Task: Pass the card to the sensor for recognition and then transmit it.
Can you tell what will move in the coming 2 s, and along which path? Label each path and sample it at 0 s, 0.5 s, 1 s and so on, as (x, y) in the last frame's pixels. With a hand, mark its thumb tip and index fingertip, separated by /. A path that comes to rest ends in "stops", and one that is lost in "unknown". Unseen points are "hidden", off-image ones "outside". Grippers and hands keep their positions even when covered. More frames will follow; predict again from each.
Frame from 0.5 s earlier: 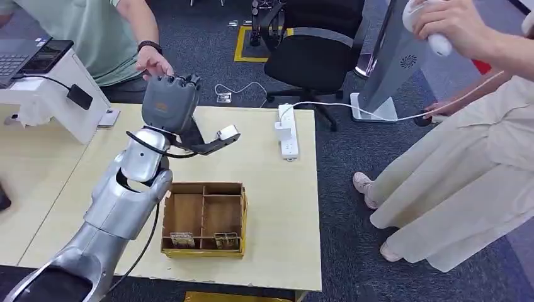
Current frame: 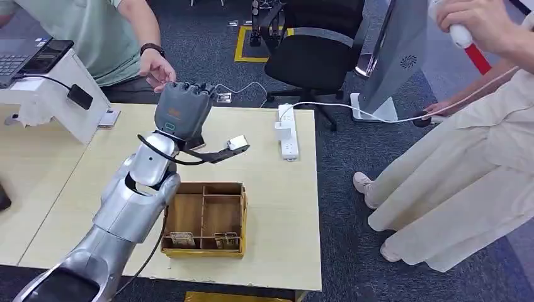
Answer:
five-fingered robot hand: (213, 90)/(204, 87) (228, 95)/(219, 90) (218, 99)/(208, 95) (180, 97)/(170, 92) (155, 93)/(145, 89)
human hand with wristwatch on the left: (142, 74)/(173, 83) (142, 73)/(172, 86) (143, 76)/(172, 88) (141, 86)/(166, 95) (133, 93)/(154, 108)
human hand with white controller on the right: (444, 2)/(436, 5) (406, 16)/(396, 20) (379, 39)/(364, 51) (379, 45)/(362, 59) (387, 53)/(369, 69)

